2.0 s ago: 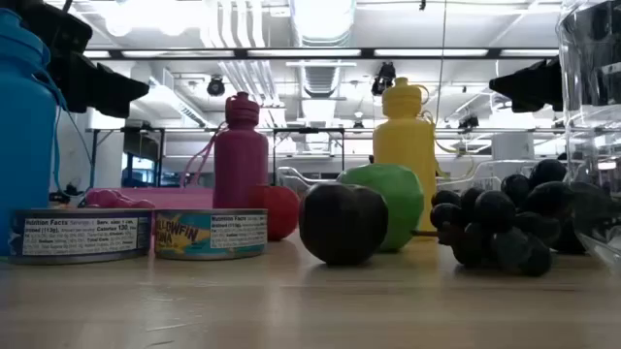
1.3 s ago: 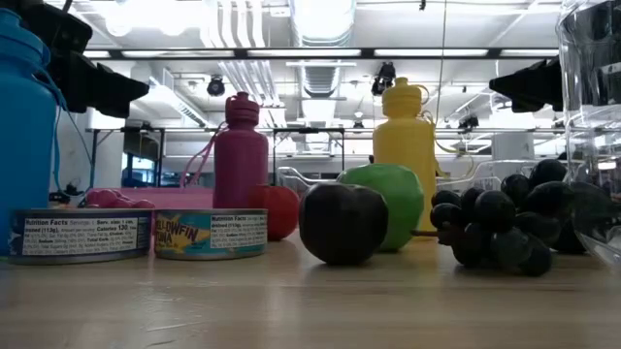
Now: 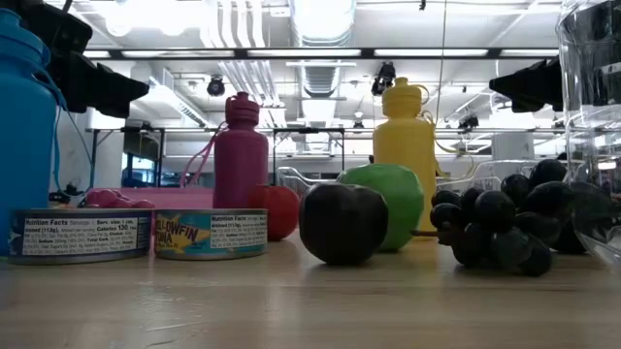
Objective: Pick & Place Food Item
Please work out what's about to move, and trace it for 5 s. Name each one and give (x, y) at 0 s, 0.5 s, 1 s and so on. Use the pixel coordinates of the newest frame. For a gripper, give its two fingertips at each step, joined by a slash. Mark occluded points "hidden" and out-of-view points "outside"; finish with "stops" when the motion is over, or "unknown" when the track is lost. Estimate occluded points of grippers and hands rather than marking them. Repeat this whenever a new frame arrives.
robot's right gripper: (493, 86)/(490, 86) (493, 86)/(490, 86) (493, 86)/(490, 86) (491, 55)/(489, 56) (503, 1)/(501, 4) outside outside outside outside outside outside

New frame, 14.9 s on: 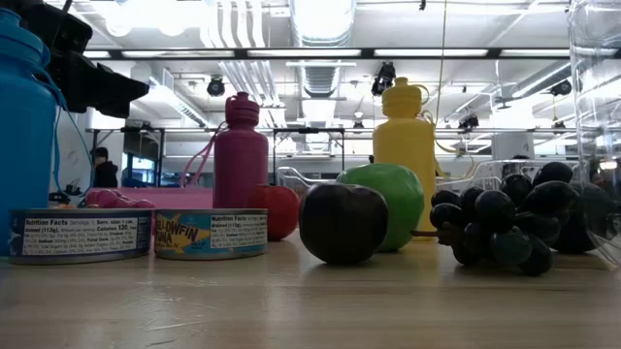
clear plastic bottle: (608, 122) (609, 121) (609, 121) (609, 119) (609, 112) (600, 78) (554, 34) (505, 15) (489, 23) (458, 42) (467, 66)

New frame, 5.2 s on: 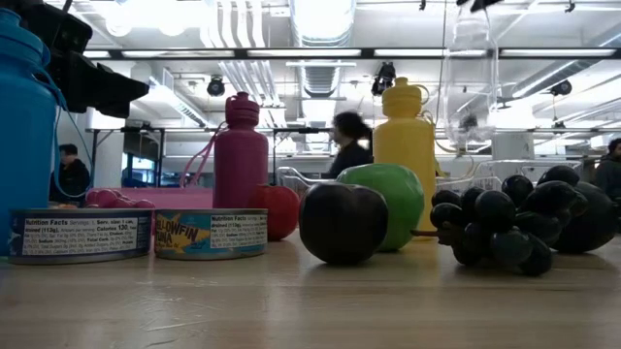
clear plastic bottle: (471, 78) (489, 123) (486, 145) (491, 151) (498, 155) stops
robot's right gripper: (459, 5)/(470, 9) (471, 51)/(485, 52) (465, 72)/(480, 73) (474, 93)/(489, 93) (476, 100)/(491, 101) (473, 100)/(495, 101) (470, 88)/(497, 89) (469, 59)/(491, 64) (461, 58)/(477, 62) (473, 63)/(485, 67) (486, 100)/(498, 104)

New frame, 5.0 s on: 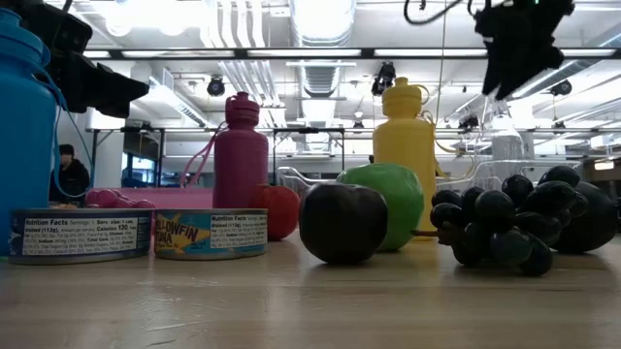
robot's right gripper: (485, 96)/(497, 101) (496, 126)/(512, 125) (499, 147)/(517, 145) (501, 160)/(520, 158) (498, 164)/(519, 160) (491, 166)/(512, 163) (495, 169)/(515, 165) (491, 169)/(511, 165) (490, 163)/(510, 162) (490, 142)/(509, 145) (479, 132)/(494, 139)

